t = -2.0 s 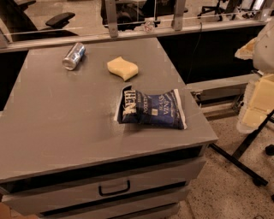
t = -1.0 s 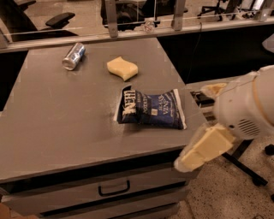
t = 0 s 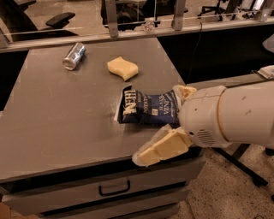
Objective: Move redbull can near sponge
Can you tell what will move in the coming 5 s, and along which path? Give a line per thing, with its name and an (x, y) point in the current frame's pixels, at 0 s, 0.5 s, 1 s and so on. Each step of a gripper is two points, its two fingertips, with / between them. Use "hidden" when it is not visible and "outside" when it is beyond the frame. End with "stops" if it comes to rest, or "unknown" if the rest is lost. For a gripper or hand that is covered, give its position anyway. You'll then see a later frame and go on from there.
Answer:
robot gripper: (135, 160)/(174, 88) (107, 147)/(154, 82) (79, 135)/(133, 76) (55, 121)/(117, 73) (38, 110)/(104, 70) (42, 107)/(107, 69) (41, 103)/(106, 67) (33, 98)/(96, 65) (26, 92)/(88, 63) (26, 84)/(87, 61) (28, 79)/(88, 60)

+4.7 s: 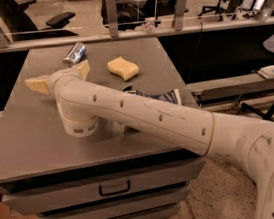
redbull can: (74, 56) (74, 56) (74, 56) (74, 56) (74, 56) (73, 55) (68, 53) (49, 55) (39, 59) (33, 61) (33, 61)
robot gripper: (26, 81)/(87, 61) (30, 77)/(89, 60) (34, 73)/(90, 59) (37, 70)/(91, 56) (40, 67)/(89, 55) (45, 64)/(82, 55) (56, 59)/(68, 55) (61, 58)/(67, 56) (62, 56)/(68, 55) (58, 57)/(65, 55) (43, 60)/(57, 55)

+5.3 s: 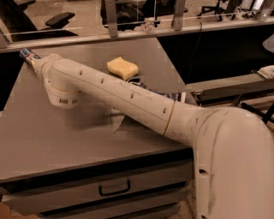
redbull can: (33, 61) (32, 61) (32, 61) (31, 61) (30, 61) (30, 62) (37, 62) (48, 68) (64, 70) (82, 71) (95, 72)
robot gripper: (33, 62)/(52, 55) (13, 67)/(58, 51) (3, 73)/(58, 50) (7, 73)/(53, 53) (15, 70)/(45, 57) (21, 67)/(40, 59) (27, 65)/(45, 58) (37, 72)/(57, 64) (52, 76)/(73, 67) (69, 77)/(91, 68) (83, 79)/(105, 70)

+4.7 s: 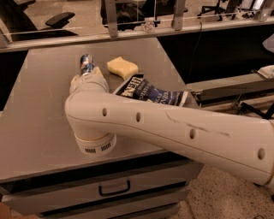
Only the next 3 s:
redbull can: (87, 70) (97, 73) (102, 77) (100, 80) stops
blue chip bag: (152, 102) (152, 102) (152, 102) (151, 102) (153, 102) (156, 102) (158, 104)
robot gripper: (75, 77)/(97, 68) (85, 80)/(107, 71) (90, 83)/(112, 75) (87, 86)/(109, 79) (77, 92)/(118, 78) (66, 99)/(127, 79) (60, 106)/(128, 86)

